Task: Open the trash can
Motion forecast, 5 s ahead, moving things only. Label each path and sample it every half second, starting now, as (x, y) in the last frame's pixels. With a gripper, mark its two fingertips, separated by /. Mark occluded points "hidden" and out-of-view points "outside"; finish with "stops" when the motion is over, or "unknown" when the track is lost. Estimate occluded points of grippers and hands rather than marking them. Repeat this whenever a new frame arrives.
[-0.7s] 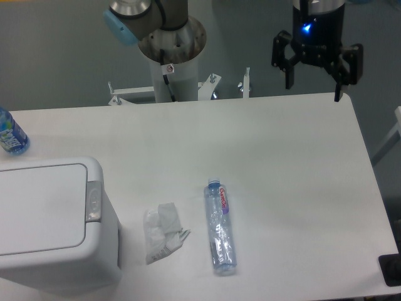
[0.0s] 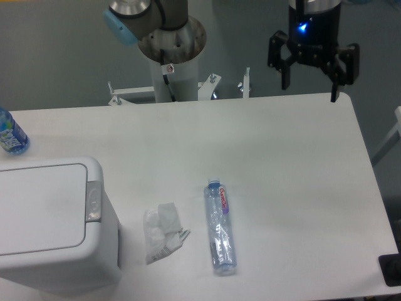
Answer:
gripper: (336, 101)/(289, 90) (317, 131)/(266, 125) (274, 172)/(221, 172) (224, 197)/(169, 201) (180, 209)/(127, 209) (162, 212)/(111, 212) (151, 212)/(100, 212) (147, 213)/(96, 213) (147, 214)/(97, 214) (144, 217)/(94, 217) (142, 217)/(92, 217)

